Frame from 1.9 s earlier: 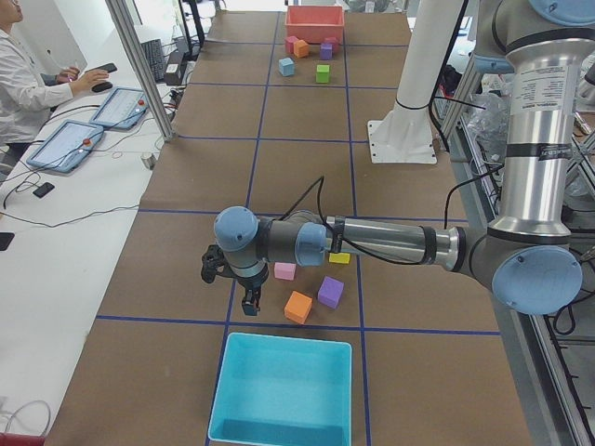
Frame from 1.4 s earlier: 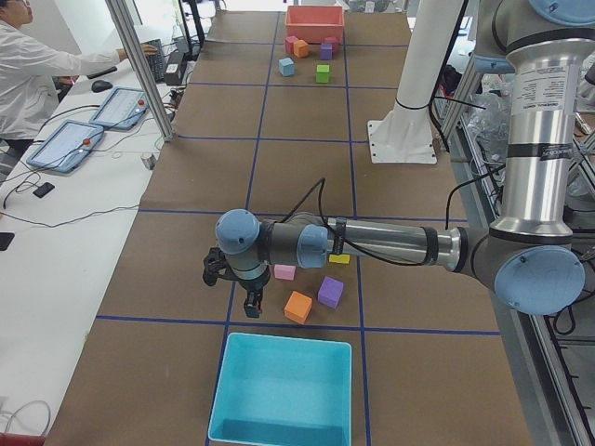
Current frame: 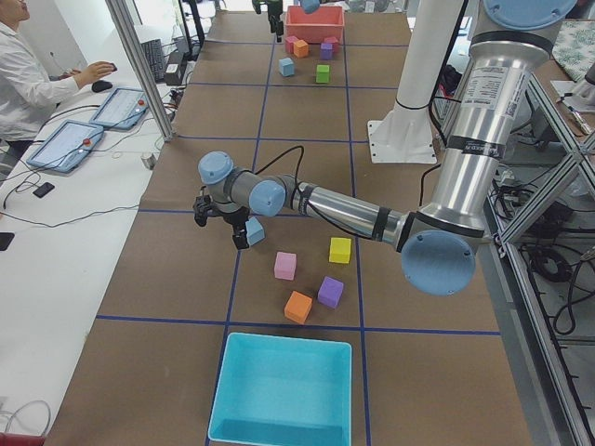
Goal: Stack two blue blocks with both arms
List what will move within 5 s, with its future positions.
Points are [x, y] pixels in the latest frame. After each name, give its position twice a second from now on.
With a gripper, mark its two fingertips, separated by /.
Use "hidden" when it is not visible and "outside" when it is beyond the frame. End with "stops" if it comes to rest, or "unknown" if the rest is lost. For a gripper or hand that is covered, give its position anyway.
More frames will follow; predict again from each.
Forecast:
light blue block: [286, 67] [286, 67] [286, 67] [286, 67] [286, 67] [286, 67] [286, 67] [282, 68] [278, 70] [273, 73] [273, 81]
robot's left gripper: [246, 247]/[246, 222] [243, 240]/[240, 217] [243, 237]/[238, 214] [248, 233]/[241, 212] [249, 232]/[241, 212] [249, 230]/[241, 210] [250, 229]/[243, 208] [251, 228]/[244, 209] [252, 231]/[246, 212] [253, 234]/[247, 215] [255, 238]/[247, 219]
robot's right gripper: [279, 43]/[274, 34] [281, 54]/[274, 45] [283, 60]/[276, 52] [286, 63]/[279, 55] [289, 66]/[283, 58] [293, 68]/[286, 60] [293, 71]/[287, 64] [289, 73]/[284, 67] [279, 70]/[275, 65] [273, 71]/[270, 66] [276, 86]/[274, 80]

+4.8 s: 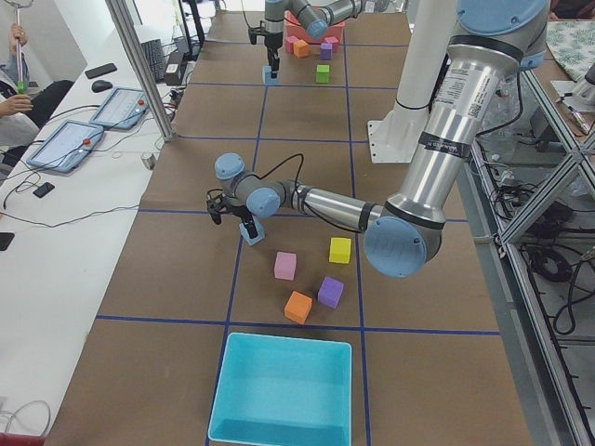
light blue block: [252, 231] [250, 228] [249, 223] [247, 199] [244, 175] [244, 164] [244, 161] [244, 157] [246, 147] [253, 131] [265, 120]
light blue block: [271, 75] [275, 88] [280, 99] hidden hidden hidden hidden hidden [295, 135] stops
robot's left gripper: [253, 237]/[246, 218] [256, 237]/[249, 220] [254, 229]/[248, 216] [248, 203]/[244, 190] [247, 175]/[244, 163] [247, 167]/[244, 155] [246, 164]/[244, 152] [246, 163]/[244, 151] [247, 157]/[246, 145] [254, 137]/[253, 126] [267, 124]/[267, 114]
robot's right gripper: [274, 79]/[272, 73] [281, 95]/[280, 89] [283, 105]/[282, 98] [285, 125]/[285, 117] [289, 130]/[288, 122] [289, 130]/[289, 122] [293, 134]/[293, 126] [297, 137]/[297, 124] [286, 120]/[286, 108] [259, 83]/[258, 72] [249, 68]/[248, 57]

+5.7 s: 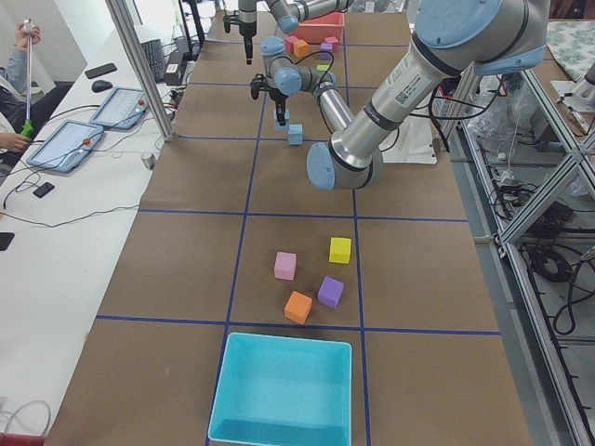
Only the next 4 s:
light blue block: [282, 119] [286, 120] [290, 121] [295, 122] [295, 122] hidden hidden hidden [295, 122]
robot's left gripper: [283, 125]/[283, 116] [291, 127]/[291, 118] [296, 128]/[296, 119] [296, 127]/[296, 116] [295, 126]/[295, 110] [284, 121]/[285, 105] [251, 165]/[259, 144] [245, 244]/[256, 218] [269, 296]/[279, 266]
robot's right gripper: [250, 65]/[248, 54] [250, 65]/[248, 54] [250, 65]/[248, 54] [249, 65]/[248, 54] [249, 64]/[247, 53] [244, 51]/[243, 40] [254, 14]/[254, 5] [277, 4]/outside [291, 3]/outside

